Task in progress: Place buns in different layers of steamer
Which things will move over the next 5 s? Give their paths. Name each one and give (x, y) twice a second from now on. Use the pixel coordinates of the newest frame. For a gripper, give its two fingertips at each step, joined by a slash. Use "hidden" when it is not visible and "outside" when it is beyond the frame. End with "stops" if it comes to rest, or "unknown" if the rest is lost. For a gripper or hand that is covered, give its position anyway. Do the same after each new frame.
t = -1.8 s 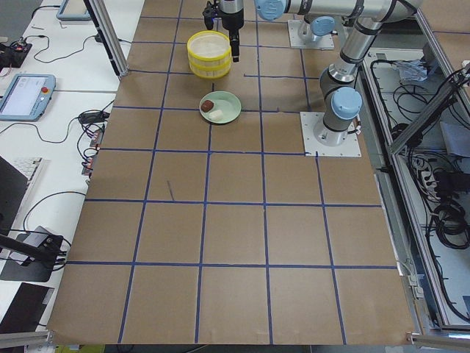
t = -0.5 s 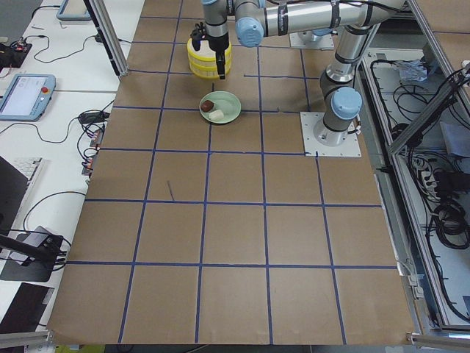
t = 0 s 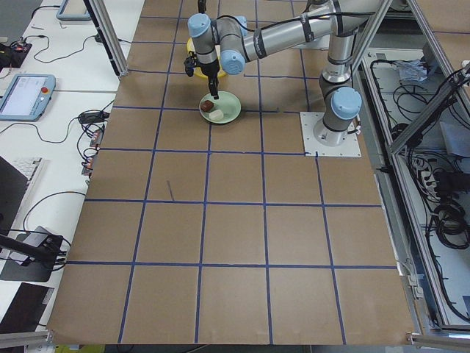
white bun: (216, 115) (216, 115) (216, 115) (215, 115) (214, 115) (212, 106) (208, 83) (205, 61) (203, 55) (203, 57) (203, 59)
yellow steamer layer: (209, 49) (209, 49) (209, 49) (209, 44) (208, 39) (208, 32) (208, 22) (208, 13) stops
robot's left gripper: (217, 99)/(217, 85) (219, 112)/(218, 99) (217, 118)/(218, 105) (216, 121)/(216, 108) (217, 118)/(217, 114) (211, 110)/(211, 109) (206, 85)/(206, 84) (202, 58)/(202, 57) (202, 55)/(201, 53) (206, 58)/(199, 45) (203, 63)/(198, 49)
robot's right gripper: (203, 22)/(205, 12) (205, 35)/(206, 26) (207, 40)/(209, 32) (209, 38)/(209, 37) (209, 32)/(209, 31) (208, 17)/(209, 16) (208, 0)/outside stops

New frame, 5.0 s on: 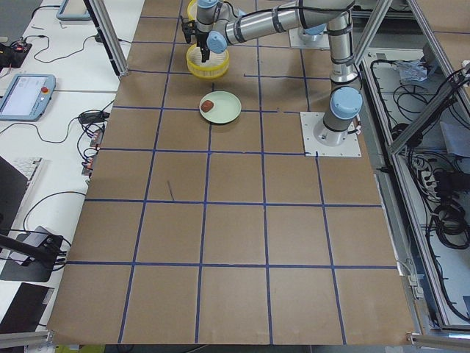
brown bun: (207, 106) (207, 106) (207, 106) (207, 106) (207, 106) (204, 104) (202, 94) (199, 78) (199, 58) (200, 52) (198, 48)
yellow steamer layer: (209, 12) (208, 24) (207, 36) (206, 45) (205, 47) stops
robot's left gripper: (203, 63)/(198, 49) (200, 86)/(199, 73) (206, 100)/(205, 87) (206, 107)/(207, 95) (208, 111)/(208, 99) (208, 109)/(208, 103) (201, 96)/(201, 94) (200, 81)/(200, 78) (201, 59)/(200, 57) (204, 48)/(201, 43) (203, 49)/(196, 32)
robot's right gripper: (208, 2)/(208, 1) (205, 13)/(206, 12) (209, 28)/(209, 27) (210, 34)/(210, 33) (210, 36)/(211, 35) (211, 37)/(211, 36) (211, 37)/(212, 36) (212, 38)/(213, 35) (209, 22)/(211, 12) outside outside

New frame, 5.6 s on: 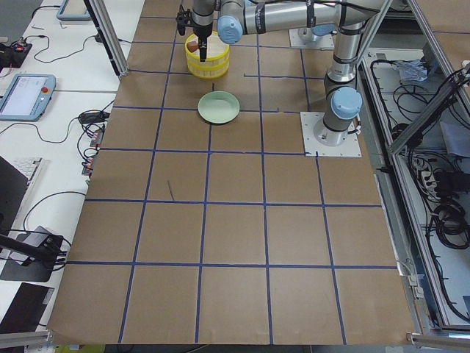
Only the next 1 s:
robot's left gripper: (202, 62)/(202, 45) (223, 60)/(221, 44) (230, 59)/(228, 44)

